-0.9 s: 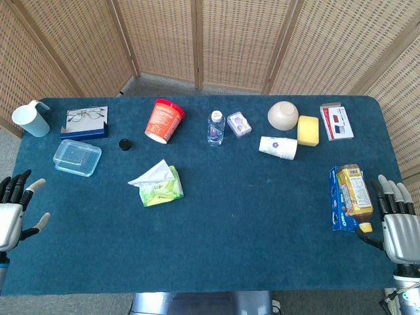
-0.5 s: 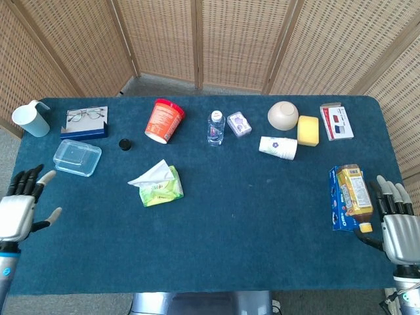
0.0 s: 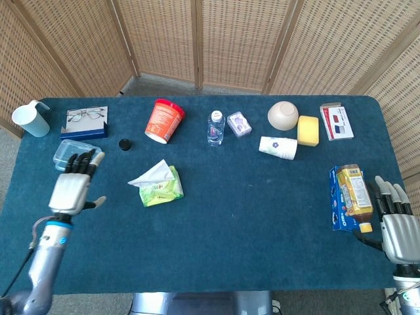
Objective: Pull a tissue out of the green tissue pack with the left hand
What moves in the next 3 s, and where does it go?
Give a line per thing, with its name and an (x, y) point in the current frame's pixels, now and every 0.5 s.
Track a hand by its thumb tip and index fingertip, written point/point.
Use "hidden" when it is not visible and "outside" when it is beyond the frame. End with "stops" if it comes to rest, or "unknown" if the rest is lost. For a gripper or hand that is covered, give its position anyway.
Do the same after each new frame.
white tissue: (153, 175) (153, 175) (154, 173) (152, 168) (134, 156) (121, 190) (107, 226)
green tissue pack: (161, 187) (161, 187) (161, 187) (158, 185) (148, 179) stops
left robot hand: (104, 198)/(103, 154) (143, 195)/(147, 159) (149, 182)/(150, 163) (144, 172)/(144, 159) (123, 157)/(122, 141) (105, 196)/(106, 183) (89, 232)/(96, 217)

